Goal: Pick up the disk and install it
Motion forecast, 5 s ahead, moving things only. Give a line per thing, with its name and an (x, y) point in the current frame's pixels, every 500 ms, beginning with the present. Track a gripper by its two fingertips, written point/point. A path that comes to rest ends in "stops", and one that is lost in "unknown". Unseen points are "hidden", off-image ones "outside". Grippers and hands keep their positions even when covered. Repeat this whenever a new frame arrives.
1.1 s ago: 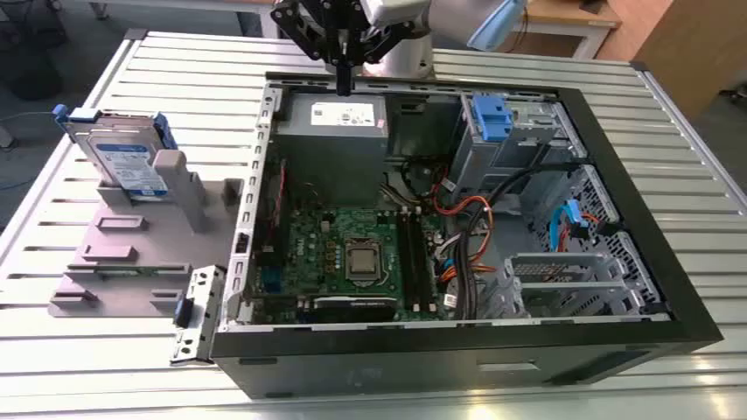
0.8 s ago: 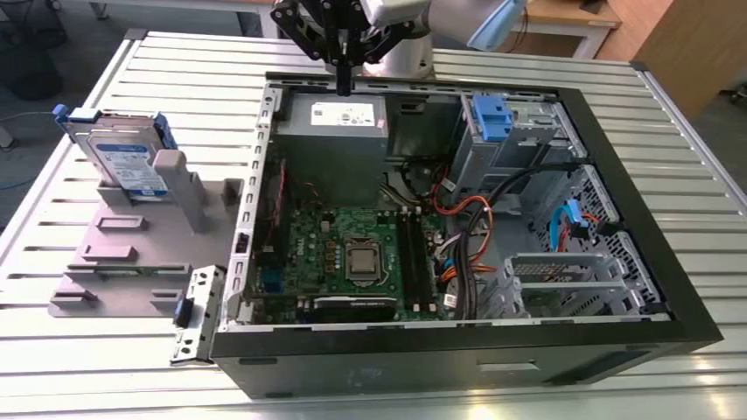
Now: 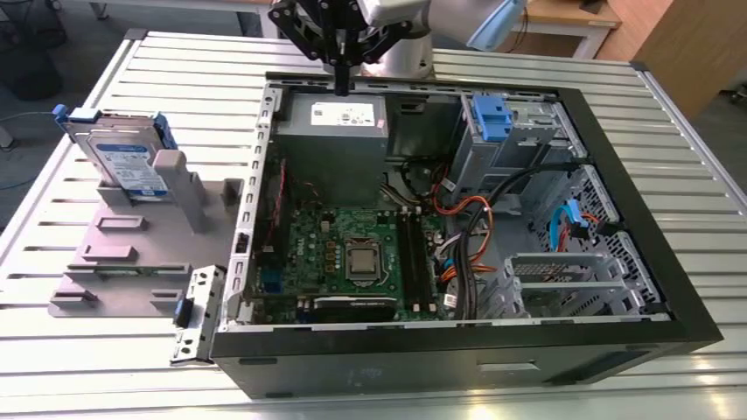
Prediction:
gripper: (344, 92)/(343, 92) (339, 92)/(339, 92) (334, 92)/(334, 91) (330, 91)/(330, 91) (327, 91)/(326, 91) (323, 91)/(322, 91) (319, 91)/(318, 91) (314, 91)/(314, 91) (309, 91)/(308, 91) (302, 90)/(302, 90) (296, 90)/(296, 90)

